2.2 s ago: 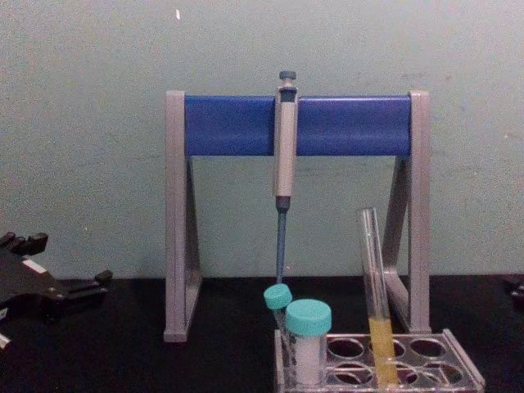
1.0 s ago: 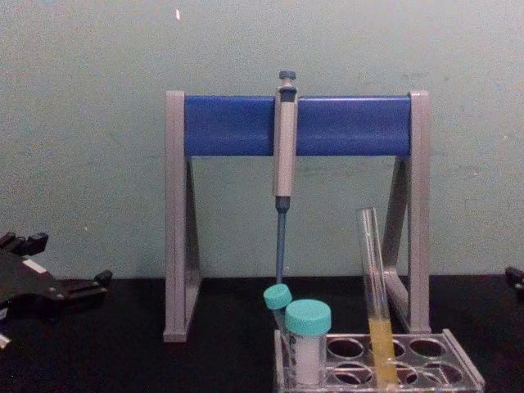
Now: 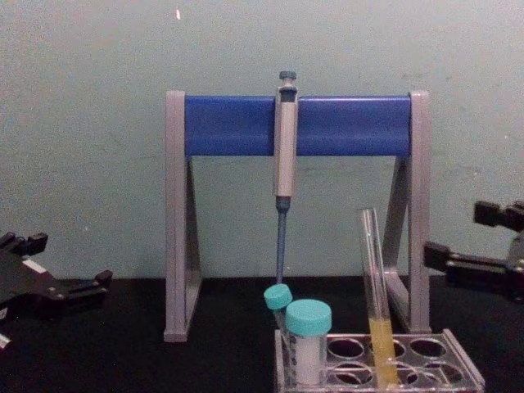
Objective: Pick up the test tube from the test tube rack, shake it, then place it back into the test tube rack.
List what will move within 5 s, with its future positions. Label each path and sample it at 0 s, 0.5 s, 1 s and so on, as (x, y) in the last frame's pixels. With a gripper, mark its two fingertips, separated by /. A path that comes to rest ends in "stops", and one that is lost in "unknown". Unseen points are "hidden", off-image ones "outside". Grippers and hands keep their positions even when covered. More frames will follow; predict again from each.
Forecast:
glass test tube with yellow liquid: (378, 305) (378, 305) (378, 305) (378, 305) (378, 305) (380, 305) (383, 305) (386, 298) (392, 277) (405, 205) (418, 194)
robot's right gripper: (429, 250)/(477, 208) (367, 241)/(416, 211) (340, 252)/(393, 227) (338, 254)/(391, 232) (337, 253)/(391, 231) (346, 249)/(381, 234) (359, 244)/(372, 238) (359, 244)/(372, 239) (371, 209)/(384, 205) (393, 134)/(406, 131) (408, 127)/(422, 123)

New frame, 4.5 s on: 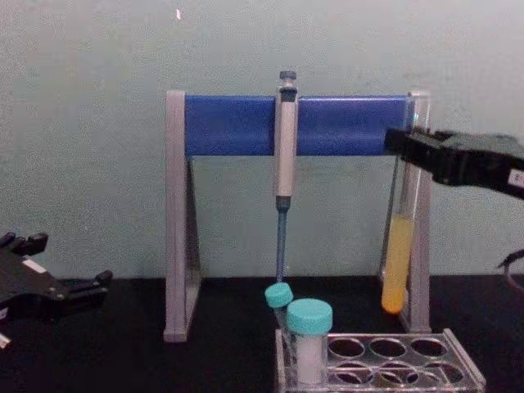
glass test tube with yellow liquid: (405, 205) (418, 194) (399, 183) (429, 201) (431, 181) (421, 158) (426, 178) (452, 186) (445, 176) (432, 187) (424, 195)
robot's right gripper: (393, 134)/(406, 131) (408, 127)/(422, 123) (386, 115)/(400, 112) (398, 130)/(411, 126) (426, 125)/(440, 117) (409, 88)/(423, 87) (407, 100)/(418, 100) (438, 124)/(452, 117) (406, 100)/(422, 93) (377, 98)/(389, 95) (412, 124)/(423, 120)

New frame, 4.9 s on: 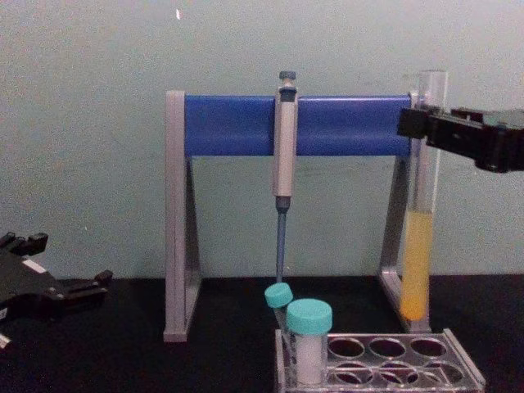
glass test tube with yellow liquid: (423, 196) (430, 192) (431, 191) (403, 202) (397, 217) (396, 238) (392, 253) (388, 268) (385, 283) (381, 296) (381, 301)
robot's right gripper: (404, 118)/(415, 114) (427, 134)/(439, 127) (406, 120)/(419, 114) (381, 128)/(393, 123) (380, 148)/(392, 144) (378, 171)/(390, 165) (373, 188)/(385, 182) (366, 209)/(377, 203) (361, 224)/(372, 218) (358, 236)/(369, 230) (356, 246)/(367, 239)

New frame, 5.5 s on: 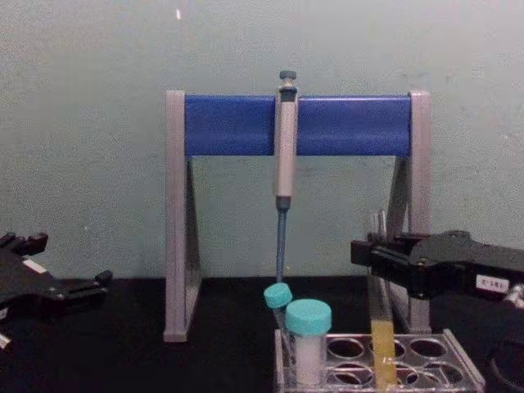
robot's right gripper: (357, 248)/(367, 241) (353, 249)/(369, 239) (341, 255)/(377, 233) (338, 258)/(382, 231) (343, 234)/(388, 210) (397, 171)/(454, 156) (452, 239)/(517, 227) (457, 290)/(521, 279) stops

